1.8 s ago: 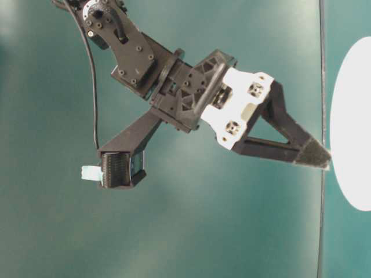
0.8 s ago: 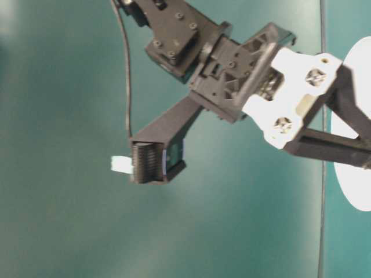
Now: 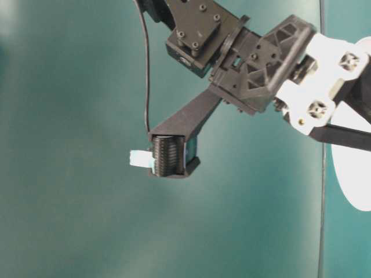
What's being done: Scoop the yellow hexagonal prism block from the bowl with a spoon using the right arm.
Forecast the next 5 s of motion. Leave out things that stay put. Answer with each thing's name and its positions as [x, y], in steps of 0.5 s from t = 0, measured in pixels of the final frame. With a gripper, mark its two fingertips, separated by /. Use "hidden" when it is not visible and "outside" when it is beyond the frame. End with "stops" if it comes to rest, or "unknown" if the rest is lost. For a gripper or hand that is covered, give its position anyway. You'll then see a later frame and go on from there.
white bowl: [355, 124] [355, 124] [355, 139] [355, 150] [356, 155] [355, 152] [355, 149] stops
robot's right gripper: outside outside outside outside outside outside outside outside outside outside/[352, 158] [297, 66]/[292, 92]

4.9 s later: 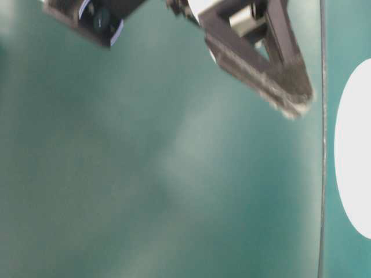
red plastic spoon: hidden hidden hidden hidden hidden hidden hidden hidden hidden [356, 38] [330, 62]
robot's right gripper: [301, 94]/[292, 115] [313, 18]/[310, 52] outside outside outside outside outside outside outside outside [285, 6]/[286, 16]

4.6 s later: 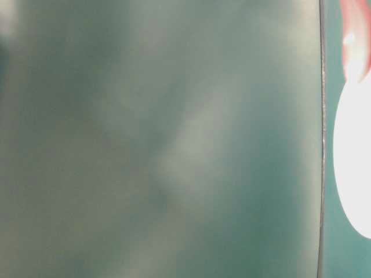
red plastic spoon: [356, 38] [329, 63] [330, 67] [329, 83] [326, 69] [325, 64] [325, 70] [323, 74] [334, 95] [343, 119] [346, 137]
robot's right gripper: outside [283, 18]/[285, 26] [314, 57]/[314, 60] [327, 72]/[327, 73] [331, 64]/[331, 65] [318, 55]/[320, 55] [318, 64]/[317, 61] [338, 69]/[334, 67] [351, 97]/[345, 90] [348, 129]/[344, 121] [337, 114]/[333, 108]

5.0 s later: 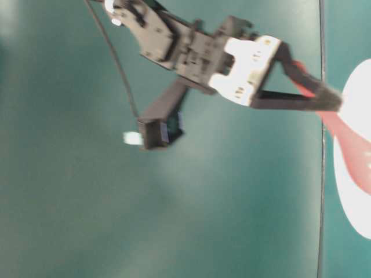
red plastic spoon: [346, 138] [274, 99] [341, 38] hidden hidden hidden hidden hidden hidden hidden hidden
robot's right gripper: [333, 114]/[329, 108] [253, 54]/[257, 57] outside outside outside outside outside outside outside outside outside

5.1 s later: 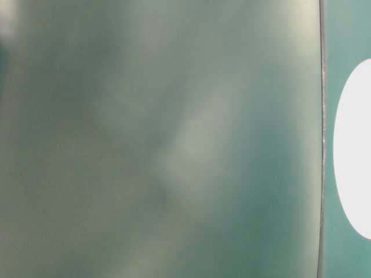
red plastic spoon: hidden hidden hidden hidden hidden [362, 44] [355, 56] [348, 68] [343, 75] [346, 73] [346, 89]
robot's right gripper: outside outside outside outside outside outside [265, 24]/[266, 35] [303, 72]/[301, 76] [339, 72]/[332, 75] [357, 83]/[348, 84] [369, 118]/[357, 115]

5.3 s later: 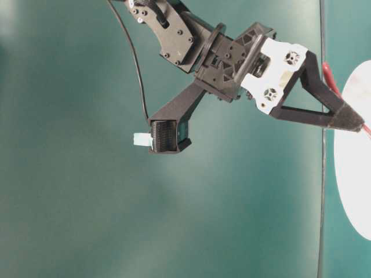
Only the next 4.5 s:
red plastic spoon: [346, 103] [352, 97] [344, 136] [263, 125] [230, 120] [229, 120] [227, 120] [226, 120] stops
yellow hexagonal block: hidden hidden [363, 186] [272, 168] [235, 160] [234, 160] [233, 159] [232, 159] stops
robot's right gripper: [358, 133]/[347, 128] [368, 131]/[355, 126] [334, 128]/[325, 124] [231, 103]/[234, 104] [197, 94]/[204, 97] [197, 94]/[203, 97] [197, 94]/[204, 97] [197, 94]/[203, 97] [192, 94]/[199, 97] [192, 94]/[199, 97]

